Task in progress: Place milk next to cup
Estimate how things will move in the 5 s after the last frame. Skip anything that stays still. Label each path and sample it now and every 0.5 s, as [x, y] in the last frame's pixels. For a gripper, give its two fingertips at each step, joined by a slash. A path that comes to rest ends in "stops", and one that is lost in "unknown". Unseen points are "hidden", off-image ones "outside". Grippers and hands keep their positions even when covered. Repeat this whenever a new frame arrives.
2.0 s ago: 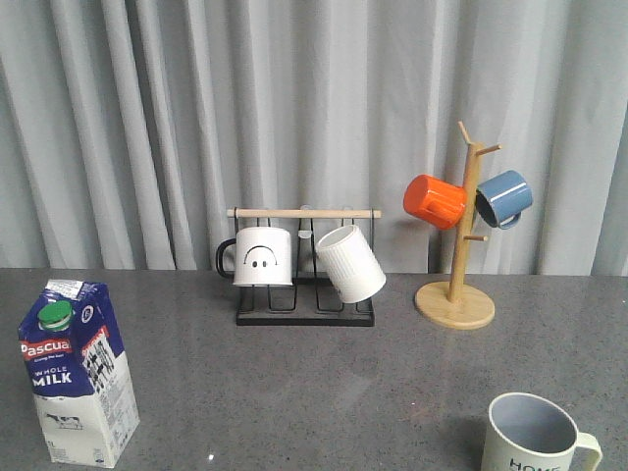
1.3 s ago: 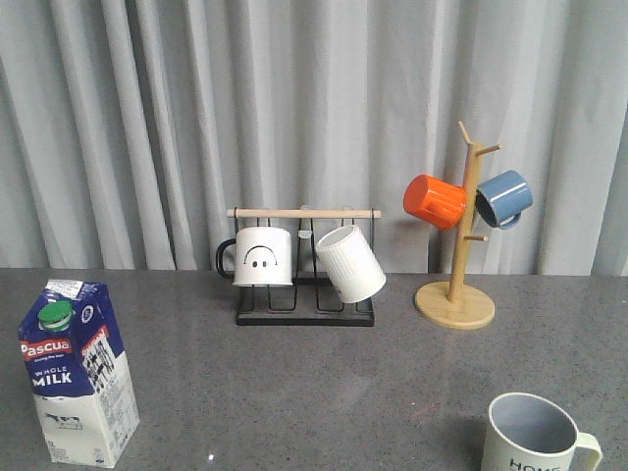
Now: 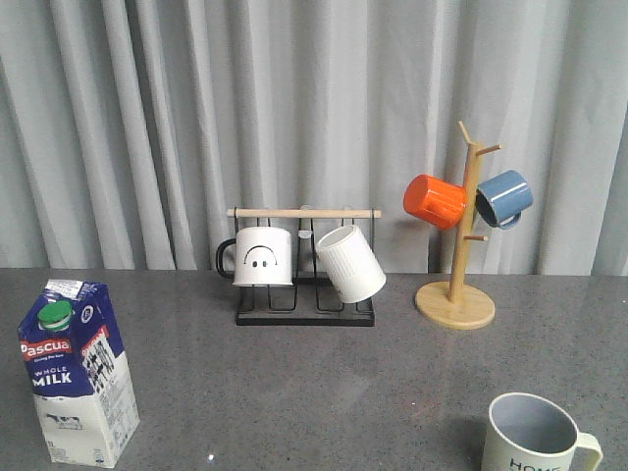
white HOME mug: [534, 442] [534, 442] [534, 442] [534, 442] [534, 442] [534, 442] [534, 442] [503, 429] [464, 414] [408, 439] [401, 446]
robot's right gripper: outside outside outside outside outside outside outside [554, 464]/[557, 464] [517, 413]/[519, 412] [443, 464]/[446, 463] outside

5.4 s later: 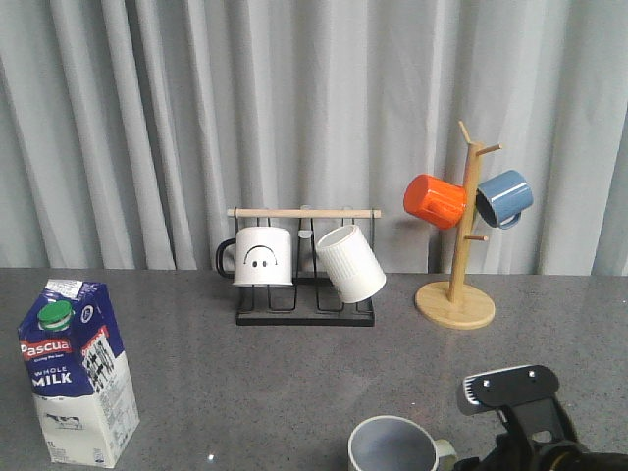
robot's left gripper: outside outside outside outside outside outside outside/[33, 298] outside/[51, 302] [19, 310]/[72, 317] [39, 323]/[89, 329] [51, 341]/[99, 347]

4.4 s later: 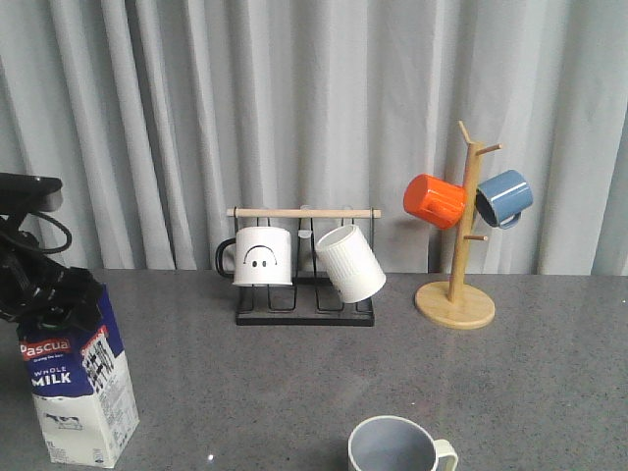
blue and white milk carton: [80, 374] [80, 374] [111, 327] [142, 280] [173, 234] [211, 282] [250, 331] [288, 379] [288, 383] [288, 388] [289, 389]
robot's left gripper: [35, 318]/[86, 324] [50, 339]/[98, 345] [61, 338]/[94, 342] [64, 301]/[95, 305] [147, 205]/[174, 203] [226, 277]/[252, 280] [275, 335]/[301, 343] [278, 342]/[305, 352] [278, 343]/[306, 352] [273, 342]/[311, 353] [267, 330]/[308, 339]

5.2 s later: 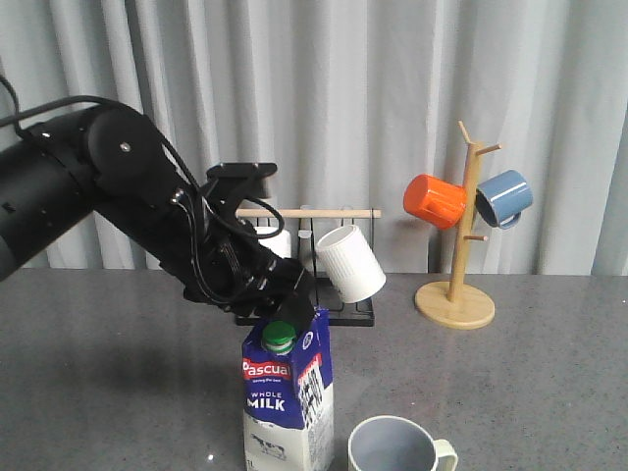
robot's left gripper: [263, 316]/[305, 325] [217, 242]/[260, 253] [23, 91]/[23, 91] outside outside outside outside stops

